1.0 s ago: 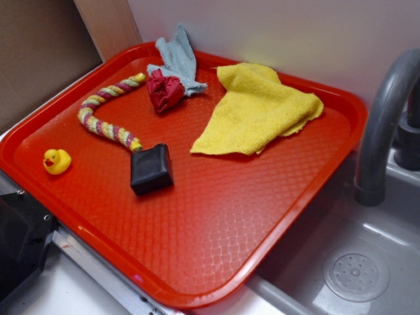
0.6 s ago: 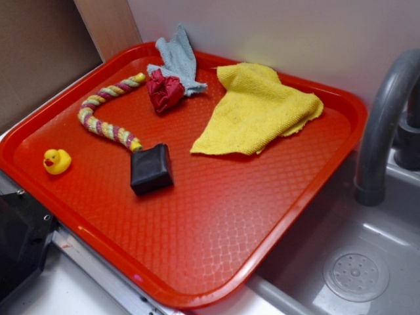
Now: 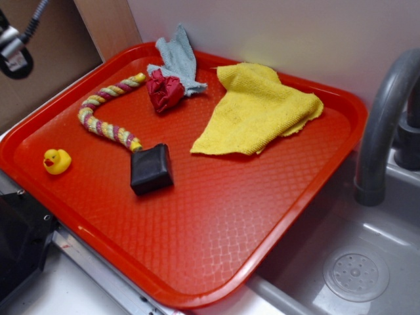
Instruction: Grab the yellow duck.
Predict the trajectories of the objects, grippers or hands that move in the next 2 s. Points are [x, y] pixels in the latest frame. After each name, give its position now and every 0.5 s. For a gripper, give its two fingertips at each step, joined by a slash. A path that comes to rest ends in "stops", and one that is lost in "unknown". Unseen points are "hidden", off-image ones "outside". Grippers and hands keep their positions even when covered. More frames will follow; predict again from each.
robot's right gripper: [4, 46]/[30, 60] [27, 81]/[54, 100] [49, 110]/[75, 129] [58, 138]/[82, 159] [62, 148]/[81, 167]

